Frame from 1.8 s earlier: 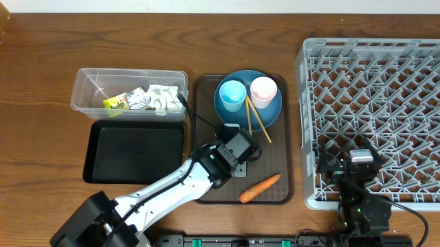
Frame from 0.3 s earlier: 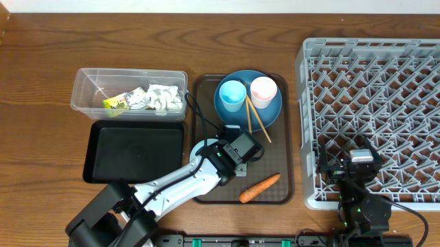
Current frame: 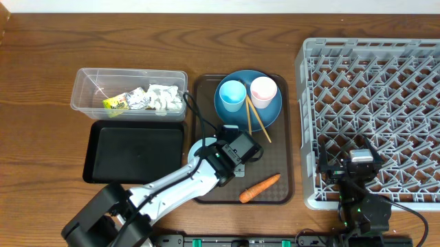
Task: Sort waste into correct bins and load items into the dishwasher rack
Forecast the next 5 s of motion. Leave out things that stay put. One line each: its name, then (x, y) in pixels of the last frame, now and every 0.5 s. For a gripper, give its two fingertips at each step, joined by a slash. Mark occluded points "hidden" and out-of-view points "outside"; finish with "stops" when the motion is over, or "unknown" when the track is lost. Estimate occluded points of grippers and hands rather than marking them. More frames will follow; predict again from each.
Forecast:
light blue bowl: (208, 158) (208, 157) (199, 155) (179, 151) (163, 148) (149, 146) (147, 145) (153, 145) (159, 145) (147, 142) (136, 139)
left gripper: (224, 154)/(229, 158) (224, 153)/(229, 156) (216, 152)/(221, 155) (195, 147)/(200, 150) (177, 144)/(181, 148) (161, 143)/(164, 147) (156, 141)/(157, 145) (159, 139)/(157, 142) (162, 137)/(157, 140) (148, 134)/(143, 137) (133, 130)/(128, 134)

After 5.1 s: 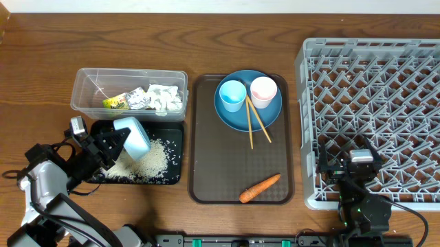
light blue bowl: (133, 138) (140, 143) (140, 145) (140, 144) (146, 151) (157, 158) (174, 160) (195, 161) (208, 161) stops
left gripper: (130, 130)/(125, 133) (133, 134)/(129, 137) (135, 135)/(130, 139) (134, 134)/(129, 138) (146, 140)/(141, 144) (166, 148)/(161, 151) (189, 152)/(185, 156) (211, 156)/(212, 159) (224, 157)/(230, 161) (221, 149)/(233, 158) (225, 158)/(236, 170)

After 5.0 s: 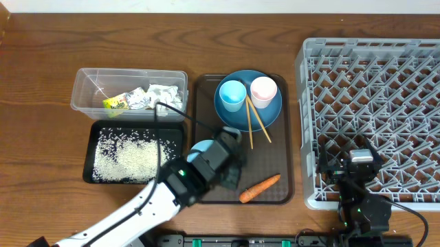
left gripper: (225, 158)/(236, 170) (252, 182)/(263, 203) (255, 180)/(265, 199) (256, 181)/(266, 198) (256, 180)/(267, 199) (258, 183)/(266, 197) (248, 180)/(255, 189) (221, 168)/(228, 175) (194, 155)/(202, 161) (170, 152)/(179, 152) (148, 151)/(156, 143)

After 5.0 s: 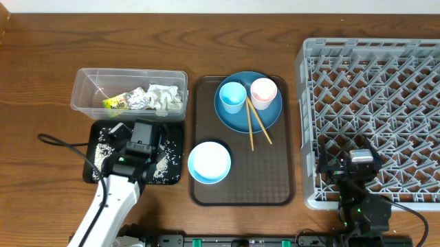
left gripper: (148, 151)/(156, 143) (149, 152)/(157, 144) (147, 154)/(158, 144) (142, 155)/(161, 140) (140, 139)/(161, 129) (188, 113)/(210, 124) (198, 116)/(218, 128) (208, 119)/(227, 133) (210, 119)/(228, 132) (189, 130)/(208, 136) (183, 152)/(200, 155)

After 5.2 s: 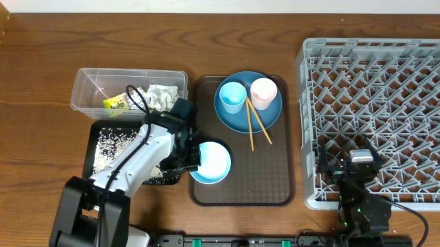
light blue bowl: (209, 163) (209, 163) (211, 163) (214, 145) (216, 143) (217, 142) (219, 142) (221, 142) (225, 141) (225, 141) (229, 140)
left gripper: (184, 161)/(199, 163) (188, 161)/(199, 163) (190, 161)/(198, 162) (192, 144)/(199, 146) (193, 143)/(200, 145) (195, 143)/(201, 145) (196, 143)/(202, 145) (199, 144)/(205, 144) (203, 145)/(208, 143) stops
right gripper: (322, 143)/(366, 138) (322, 143)/(366, 138) (322, 143)/(366, 138) (322, 143)/(366, 138) (322, 143)/(366, 138) (326, 134)/(363, 133) (329, 125)/(359, 127) (316, 123)/(336, 127) (278, 133)/(285, 136) (247, 140)/(252, 144) (242, 139)/(247, 143)

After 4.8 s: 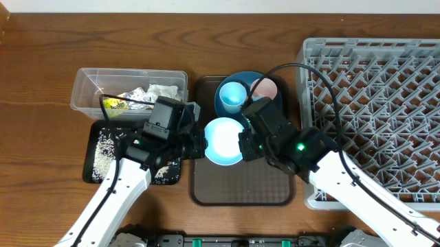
light blue bowl: (225, 141) (233, 137) (240, 133) hidden hidden (384, 54) (407, 46) (382, 58) (371, 66) (360, 80) (354, 85)
left gripper: (203, 146)/(208, 143) (209, 148)/(213, 145) (215, 151)/(218, 147) (222, 151)/(224, 147) (226, 151)/(229, 147) stops
right gripper: (239, 141)/(244, 144) (246, 138)/(251, 140) (253, 134)/(258, 137) (273, 124)/(278, 125) (318, 98)/(323, 99) (386, 62)/(391, 63) (409, 51)/(415, 52) (389, 56)/(394, 58) (373, 60)/(377, 62) (359, 62)/(364, 63) (351, 68)/(357, 66)

